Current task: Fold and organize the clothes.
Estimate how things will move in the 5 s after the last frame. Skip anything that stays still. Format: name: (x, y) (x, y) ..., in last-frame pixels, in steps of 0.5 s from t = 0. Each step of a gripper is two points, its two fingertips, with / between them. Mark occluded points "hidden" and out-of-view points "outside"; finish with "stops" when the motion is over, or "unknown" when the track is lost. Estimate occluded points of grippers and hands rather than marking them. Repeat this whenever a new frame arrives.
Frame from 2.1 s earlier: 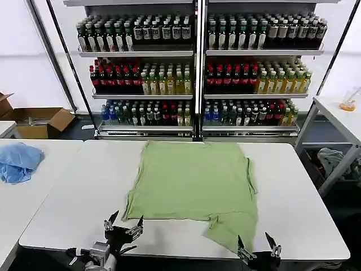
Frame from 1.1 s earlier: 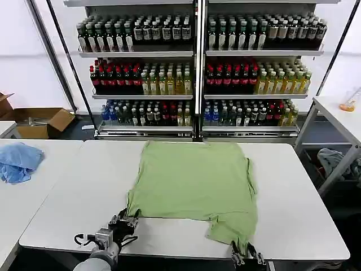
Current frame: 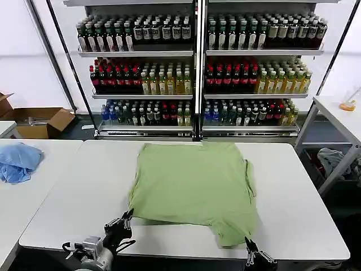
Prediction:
green shirt: (195, 189) (193, 187) (192, 178) (191, 176) (191, 175) (190, 175) (190, 175) (190, 175) (191, 177) (191, 190) (191, 204)
robot's left gripper: (132, 208)/(133, 208) (125, 202)/(126, 202) (126, 195)/(126, 195) (132, 182)/(132, 182) (125, 180)/(142, 183) (121, 182)/(139, 185) (126, 189)/(129, 189) (128, 190)/(129, 190) (131, 195)/(132, 195) (126, 207)/(127, 207) (113, 227)/(134, 231)
robot's right gripper: (249, 235)/(249, 235) (251, 216)/(251, 216) (247, 192)/(247, 192) (240, 175)/(240, 175) (223, 177)/(241, 171) (228, 187)/(246, 181) (240, 196)/(240, 196) (239, 199)/(239, 199) (240, 202)/(240, 202) (242, 220)/(242, 220) (239, 235)/(260, 228)

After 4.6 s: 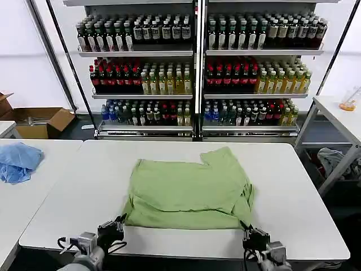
green shirt: (191, 194) (191, 207) (191, 207) (191, 207) (191, 207) (190, 207) (190, 206) (189, 206) (188, 205) (188, 211) (188, 217)
robot's left gripper: (126, 211)/(126, 211) (112, 227)/(133, 231) (110, 206)/(131, 209) (121, 181)/(140, 183) (128, 167)/(145, 168) (137, 168)/(138, 168) (137, 171)/(137, 171) (138, 172)/(138, 172) (132, 165)/(132, 165) (131, 172)/(131, 172) (132, 192)/(134, 192)
robot's right gripper: (244, 225)/(244, 225) (242, 230)/(264, 223) (244, 198)/(265, 193) (232, 171)/(249, 168) (223, 158)/(239, 156) (221, 161)/(234, 160) (226, 162)/(226, 162) (227, 160)/(227, 160) (231, 156)/(231, 156) (239, 164)/(239, 164) (242, 189)/(243, 189)

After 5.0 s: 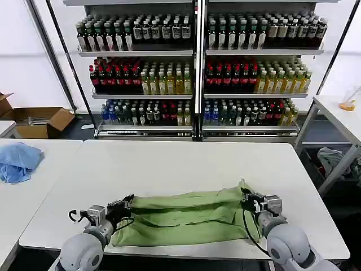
green shirt: (188, 217) (188, 217) (188, 217) (188, 217) (183, 217) (170, 213) (157, 209) (161, 210) (170, 212) stops
robot's left gripper: (132, 192)/(134, 192) (124, 195)/(142, 198) (117, 202)/(138, 202) (125, 213)/(126, 213) (124, 214)/(125, 214) (90, 197)/(91, 197) (95, 174)/(96, 174) (150, 176)/(150, 176) (176, 190)/(191, 186) (169, 186)/(185, 183) (134, 193)/(152, 192)
robot's right gripper: (242, 189)/(243, 189) (233, 199)/(252, 195) (233, 207)/(252, 202) (235, 212)/(254, 207) (235, 211)/(254, 206) (233, 208)/(252, 203) (230, 205)/(249, 200) (230, 200)/(249, 195) (232, 195)/(251, 190) stops

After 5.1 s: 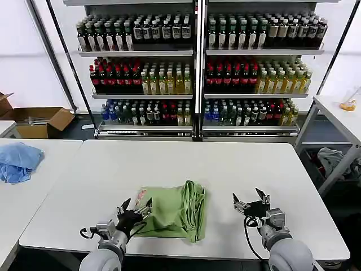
green shirt: (170, 212) (170, 212) (170, 211) (152, 202) (117, 189) (117, 187) (147, 190) (166, 191) (169, 191) (168, 191) (171, 190)
robot's left gripper: (133, 195)/(151, 194) (142, 200)/(143, 200) (147, 202)/(147, 202) (139, 190)/(139, 190) (95, 162)/(96, 161) (117, 172)/(118, 172) (168, 182)/(169, 182) (191, 172)/(209, 177) (183, 163)/(202, 167) (135, 164)/(155, 164) (119, 170)/(139, 169)
robot's right gripper: (234, 193)/(253, 189) (235, 194)/(255, 189) (236, 195)/(256, 190) (236, 193)/(256, 189) (233, 189)/(252, 184) (233, 187)/(253, 183) (236, 187)/(256, 183) (234, 184)/(254, 180) (224, 179)/(243, 176) (196, 172)/(212, 173) (195, 174)/(195, 174)

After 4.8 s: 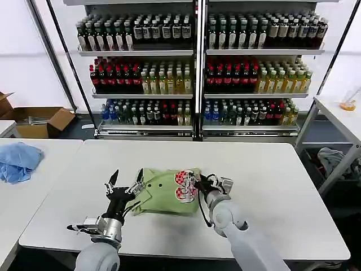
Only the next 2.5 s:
green shirt: (168, 191) (175, 188) (186, 184) (196, 181) stops
robot's left gripper: (122, 168)/(143, 167) (115, 171)/(135, 169) (115, 171)/(135, 170) (119, 173)/(139, 172) (120, 174)/(141, 174) (117, 176)/(139, 177)
robot's right gripper: (196, 174)/(196, 174) (196, 173)/(196, 173) (209, 170)/(209, 170) (216, 165)/(231, 167) (233, 160)/(251, 158) (242, 179)/(262, 177)

